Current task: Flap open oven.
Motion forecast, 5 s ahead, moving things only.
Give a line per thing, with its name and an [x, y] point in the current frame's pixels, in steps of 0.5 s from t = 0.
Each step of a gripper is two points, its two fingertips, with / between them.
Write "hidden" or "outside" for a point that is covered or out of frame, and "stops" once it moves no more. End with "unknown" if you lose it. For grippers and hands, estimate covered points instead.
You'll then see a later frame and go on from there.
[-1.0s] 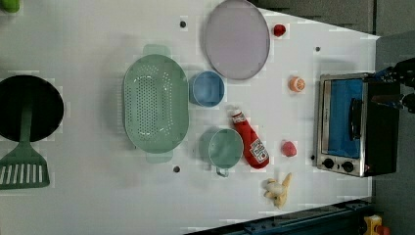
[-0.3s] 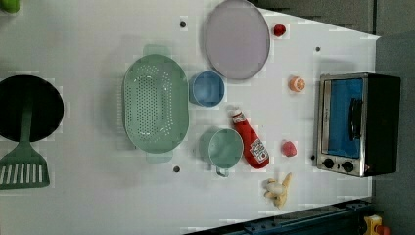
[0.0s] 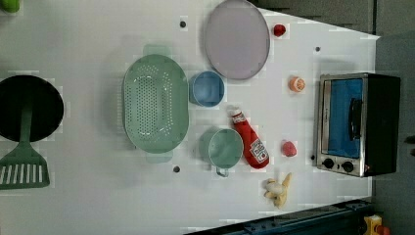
blue oven door with black handle: [345, 118] [345, 118] [345, 118] [345, 118] [345, 118] [345, 118] [345, 118] [343, 118] [341, 118] [330, 118] [314, 117]
robot gripper: [405, 140]/[410, 151] [379, 147]/[381, 154] [374, 129]/[374, 135] [370, 124]/[370, 128] [365, 120]/[366, 123] [359, 120]/[360, 123] [355, 118]/[356, 122] [349, 117]/[349, 121] [342, 116]/[342, 120] [321, 115]/[321, 119] [298, 117]/[298, 121]

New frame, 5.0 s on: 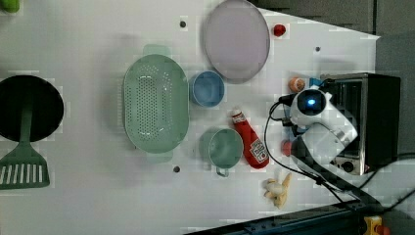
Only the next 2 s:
robot gripper: [298, 117]/[298, 121] [294, 117]/[294, 121] [314, 108]/[314, 113] [338, 97]/[336, 104] [353, 90]/[351, 97]

